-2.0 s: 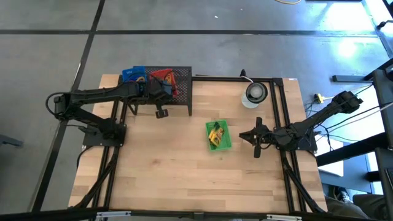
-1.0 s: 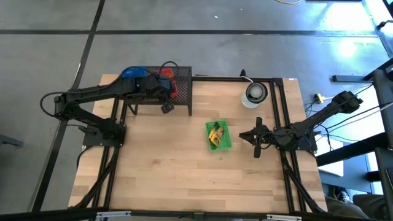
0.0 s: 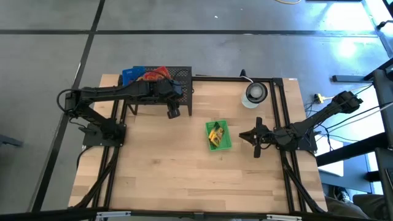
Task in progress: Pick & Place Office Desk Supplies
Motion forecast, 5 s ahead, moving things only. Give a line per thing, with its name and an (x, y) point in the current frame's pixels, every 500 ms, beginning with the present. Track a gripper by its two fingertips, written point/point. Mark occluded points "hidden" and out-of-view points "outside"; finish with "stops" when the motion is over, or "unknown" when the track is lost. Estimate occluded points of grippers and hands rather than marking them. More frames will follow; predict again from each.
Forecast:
robot's left gripper: (178, 95)/(180, 102) (175, 92)/(177, 100) (180, 87)/(182, 95) (179, 78)/(183, 84) (177, 80)/(180, 86) (172, 79)/(176, 86) (175, 81)/(178, 87) (173, 83)/(176, 89) (171, 84)/(174, 91) (169, 83)/(172, 90) (164, 89)/(167, 95)

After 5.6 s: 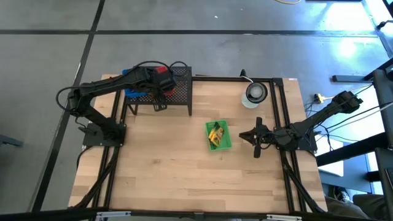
robot's left gripper: (160, 89)/(162, 96) (161, 93)/(162, 98) (160, 93)/(161, 96) (159, 94)/(159, 95) (158, 95)/(158, 96) (156, 96)/(156, 96) (155, 94)/(155, 94) (155, 94)/(156, 97) (165, 94)/(166, 99) (187, 119)/(187, 124) (190, 139)/(189, 144)

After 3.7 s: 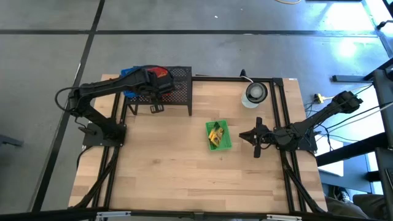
robot's left gripper: (156, 92)/(157, 96) (176, 103)/(177, 108) (192, 129)/(191, 134) (188, 147)/(187, 151) (179, 153)/(178, 155) (176, 151)/(176, 151) (176, 148)/(176, 149) (173, 149)/(173, 150) (173, 150)/(173, 150) (172, 150)/(172, 150) (167, 147)/(167, 147)
robot's right gripper: (239, 136)/(239, 134) (239, 136)/(239, 134) (239, 136)/(239, 134) (239, 136)/(239, 134) (239, 134)/(239, 133) (241, 125)/(242, 124) (236, 129)/(236, 128) (222, 152)/(222, 148) (221, 153)/(220, 144) (221, 154)/(221, 146) (221, 152)/(221, 151)

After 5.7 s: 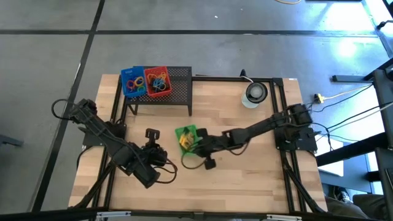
robot's left gripper: (163, 148)/(163, 148) (161, 150)/(161, 151) (162, 151)/(162, 151) (163, 150)/(163, 151) (169, 141)/(169, 142) (173, 138)/(174, 143) (181, 140)/(183, 146) (190, 145)/(191, 151) (200, 149)/(201, 155) (199, 142)/(201, 147) (198, 143)/(199, 148)
robot's right gripper: (193, 152)/(193, 152) (190, 149)/(189, 145) (205, 155)/(203, 149) (228, 150)/(227, 145) (238, 139)/(237, 134) (240, 139)/(239, 134) (240, 128)/(241, 123) stops

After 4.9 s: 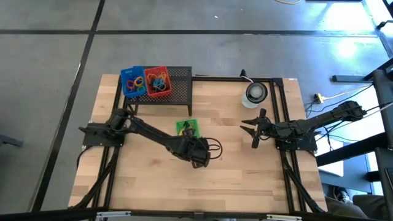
green basket of binder clips: (188, 134) (188, 134) (188, 135) (190, 136) (203, 136) (198, 116) (188, 90) (185, 86) (183, 87) stops
robot's left gripper: (198, 142)/(200, 147) (197, 144)/(198, 148) (196, 145)/(196, 149) (199, 151)/(199, 151) (207, 154)/(207, 154) (208, 127)/(208, 127) (193, 100)/(193, 100) (191, 100)/(191, 100) (188, 99)/(188, 100) (187, 97)/(187, 98) (187, 95)/(187, 97)

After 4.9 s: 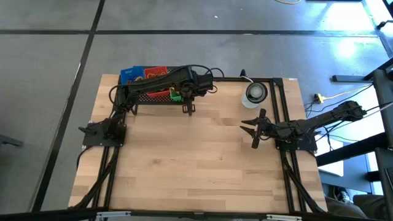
robot's left gripper: (187, 96)/(187, 97) (187, 95)/(187, 98) (186, 90)/(187, 96) (189, 104)/(189, 112) (205, 131)/(203, 139) (189, 138)/(187, 146) (171, 131)/(172, 138) (166, 138)/(163, 146) (158, 144)/(155, 151) (157, 144)/(154, 152) (157, 134)/(155, 142)

